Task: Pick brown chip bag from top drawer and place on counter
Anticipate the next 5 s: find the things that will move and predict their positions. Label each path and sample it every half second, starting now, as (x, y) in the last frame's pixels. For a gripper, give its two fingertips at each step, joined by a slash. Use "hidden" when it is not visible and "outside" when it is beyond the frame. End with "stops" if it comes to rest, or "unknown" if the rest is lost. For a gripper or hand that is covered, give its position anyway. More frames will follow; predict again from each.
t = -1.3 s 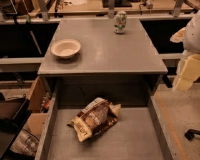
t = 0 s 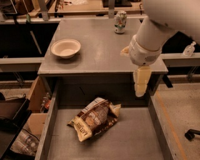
brown chip bag: (95, 119) (95, 119) (95, 119) (95, 119) (95, 119) (95, 119) (94, 119) (94, 121) (93, 121) (93, 120) (89, 115)
robot gripper: (121, 53)/(139, 96) (115, 68)/(142, 112) (112, 75)/(144, 118) (105, 78)/(134, 118) (96, 85)/(122, 120) (92, 95)/(115, 125) (91, 104)/(108, 126) (90, 111)/(103, 124) (91, 114)/(99, 123) (90, 112)/(98, 121) (88, 105)/(94, 114)

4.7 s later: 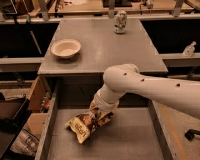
brown chip bag: (92, 120) (90, 108) (93, 87) (96, 58) (102, 42) (116, 28) (136, 18) (148, 20) (151, 31) (145, 43) (145, 46)
robot gripper: (90, 111)/(97, 120) (88, 98)/(95, 107) (89, 78)/(95, 88) (92, 47)/(98, 58) (97, 31)/(102, 43) (110, 19)/(114, 31) (131, 10)/(134, 20) (144, 12)/(146, 21) (146, 25)/(149, 33) (143, 34)/(144, 44) (142, 31)/(143, 47)

